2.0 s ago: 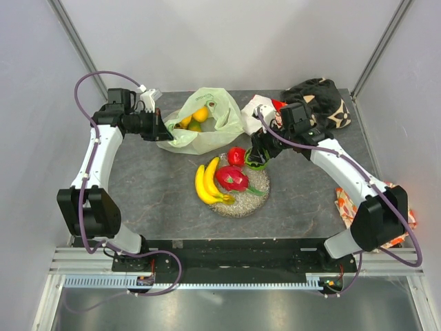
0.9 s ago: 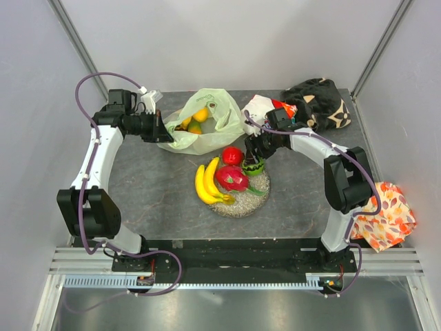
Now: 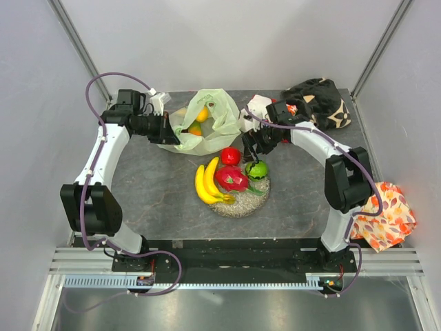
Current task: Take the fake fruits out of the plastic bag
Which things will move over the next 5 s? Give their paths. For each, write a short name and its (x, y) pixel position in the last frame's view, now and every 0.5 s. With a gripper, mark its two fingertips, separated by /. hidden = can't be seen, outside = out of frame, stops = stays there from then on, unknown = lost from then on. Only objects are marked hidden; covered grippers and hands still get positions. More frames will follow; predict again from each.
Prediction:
pale green plastic bag: (203, 123) (206, 125) (206, 130) (210, 130) (211, 129) (211, 129) (210, 130) (209, 131) (208, 132) (205, 132) (204, 131)
green and orange mango: (195, 130) (195, 132) (196, 135) (197, 135) (198, 135) (198, 136) (198, 136) (198, 136) (198, 136) (199, 136) (204, 139)
robot's left gripper: (180, 142)/(180, 142) (180, 147)/(180, 147) (179, 158)/(179, 158) (178, 157)/(178, 157) (179, 156)/(179, 156) (177, 156)/(177, 156) (179, 146)/(179, 146) (175, 159)/(175, 159) (176, 159)/(176, 159) stops
robot's right gripper: (244, 161)/(256, 152) (233, 122)/(243, 110) (211, 132)/(219, 122) (233, 129)/(244, 118) (201, 138)/(209, 131) (204, 141)/(212, 135) (199, 147)/(206, 143) (198, 136)/(205, 135) (193, 134)/(207, 131) (196, 139)/(211, 137) (199, 139)/(208, 137)

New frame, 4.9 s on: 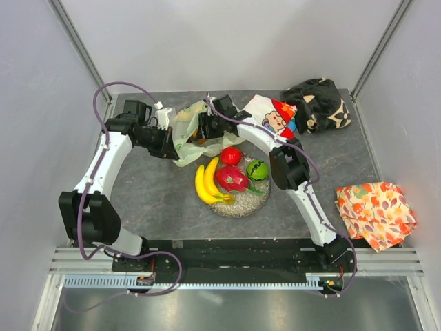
pale green plastic bag: (203, 132) (206, 130) (208, 128) (210, 128) (211, 128) (210, 128) (210, 128) (211, 128) stops
green and orange mango: (199, 135) (216, 148) (233, 160) (238, 147) (242, 129) (255, 140) (247, 199) (242, 207) (238, 207) stops
red apple: (231, 156) (234, 157) (238, 158) (240, 158) stops
robot's left gripper: (178, 158)/(178, 158) (179, 148)/(179, 148) (178, 145)/(178, 145) (178, 147)/(178, 147) (177, 149)/(177, 149) (178, 147)/(178, 147) (179, 144)/(179, 144) (180, 151)/(180, 151) (179, 154)/(179, 154) stops
robot's right gripper: (197, 139)/(206, 137) (216, 138)/(225, 135) (243, 169)/(245, 159) (256, 163)/(260, 154) (252, 138)/(256, 128) (266, 146)/(267, 133) (264, 203)/(257, 190) (257, 206)/(249, 194) (252, 209)/(245, 197) (253, 214)/(243, 193) (256, 183)/(249, 159)

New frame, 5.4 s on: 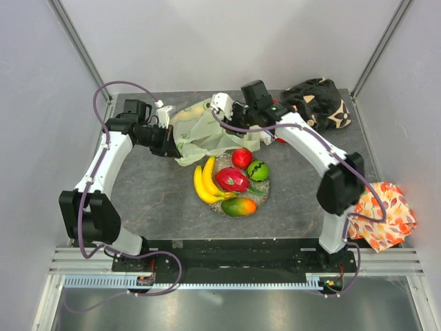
pale green plastic bag: (212, 132) (209, 131) (194, 136) (181, 156) (179, 163) (176, 163) (174, 164) stops
yellow lemon: (197, 110) hidden hidden (176, 149) (177, 153) (176, 152) hidden hidden (176, 154) hidden (186, 144)
yellow bell pepper: (183, 116) hidden (187, 126) hidden hidden (163, 166) (163, 165) (164, 165) (165, 165) (165, 165) hidden
robot's left gripper: (180, 156)/(180, 156) (181, 143)/(181, 143) (174, 144)/(174, 144) (156, 171)/(156, 171) (155, 179)/(155, 179) (149, 195)/(149, 195) (148, 193)/(148, 193) (152, 194)/(152, 194) (153, 196)/(153, 196) (154, 194)/(154, 194) (157, 174)/(157, 174)
robot's right gripper: (227, 132)/(229, 122) (208, 137)/(209, 131) (201, 118)/(206, 108) (185, 125)/(190, 114) (194, 139)/(200, 121) (179, 142)/(180, 130) (181, 164)/(181, 155) (172, 159)/(177, 142) (171, 163)/(177, 147) (172, 158)/(176, 146) (195, 151)/(197, 137)

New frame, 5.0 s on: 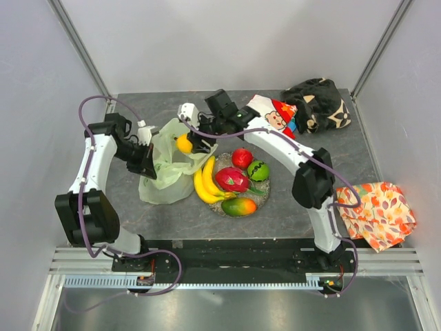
pale green plastic bag: (173, 162) (172, 162) (174, 161) (174, 161) (174, 161) (174, 161) (174, 161) (174, 161) (175, 161) (175, 161) (179, 154)
yellow lemon: (185, 143) (204, 146) (225, 149) (225, 153) (222, 158) stops
robot's left gripper: (156, 177)/(156, 177) (156, 166)/(156, 166) (150, 159)/(150, 159) (151, 159)/(151, 159) (151, 159)/(151, 159) (153, 158)/(153, 158) (153, 157)/(153, 157) (155, 155)/(155, 155) (156, 148)/(156, 148) (160, 152)/(160, 152) (165, 137)/(165, 137)
robot's right gripper: (193, 152)/(195, 138) (229, 153)/(226, 139) (236, 150)/(229, 138) (234, 152)/(223, 142) (231, 153)/(219, 145) (236, 158)/(221, 150) (234, 156)/(218, 147) (231, 135)/(219, 121) (202, 115)/(210, 96) (193, 137)/(200, 129) (202, 116)/(202, 116)

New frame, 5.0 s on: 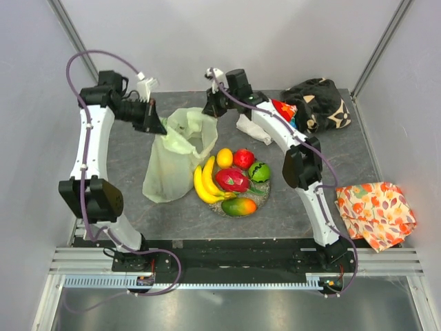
pale green plastic bag: (179, 154) (240, 75) (294, 135) (307, 174) (305, 184) (301, 190) (301, 194) (301, 192) (301, 187) (308, 177) (316, 170)
yellow bell pepper: hidden (228, 85) (290, 122) (309, 185) (307, 188) (305, 190) (304, 191) (302, 190) (301, 184) (305, 159) (294, 137)
robot's left gripper: (167, 132)/(167, 132) (206, 94)/(206, 94) (258, 129)/(258, 129) (262, 152)/(262, 152) (253, 173)/(253, 173) (246, 179)/(246, 179) (244, 187)/(244, 187) (248, 178)/(248, 178) (248, 178)/(248, 178) (261, 160)/(261, 160) (276, 121)/(284, 130)
robot's right gripper: (204, 113)/(204, 113) (280, 44)/(280, 44) (330, 109)/(330, 109) (347, 112)/(369, 105) (304, 175)/(308, 172) (325, 206)/(329, 199) (321, 204)/(325, 190) (309, 199)/(312, 182) (306, 195)/(306, 179) (307, 158)/(313, 140) (315, 120)/(330, 104)

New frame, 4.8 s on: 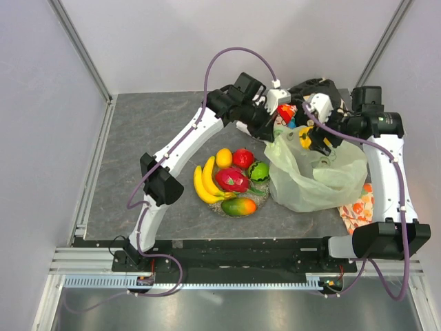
pale green plastic bag: (316, 169) (316, 170) (317, 171) (316, 170) (314, 169) (314, 168) (314, 168) (314, 169) (314, 168) (314, 168) (310, 176)
yellow bell pepper: (309, 137) (278, 138) (255, 161) (233, 166) (224, 158) (227, 158) (228, 158) (224, 158) stops
robot's left gripper: (274, 141)/(274, 141) (259, 113)/(270, 123) (204, 98)/(218, 106) (189, 106)/(203, 115) (182, 107)/(196, 115) (180, 108)/(194, 115) (181, 108)/(195, 115) (183, 107)/(197, 114) (208, 109)/(218, 117) (269, 132)/(276, 143) (269, 152)/(269, 152)
robot's right gripper: (310, 146)/(320, 129) (298, 112)/(314, 95) (252, 182)/(255, 165) (232, 181)/(237, 166) (221, 156)/(228, 140) (223, 161)/(230, 146) (224, 162)/(232, 148) (223, 155)/(232, 136) (279, 115)/(299, 97) (300, 139)/(310, 130) (315, 189)/(318, 186)

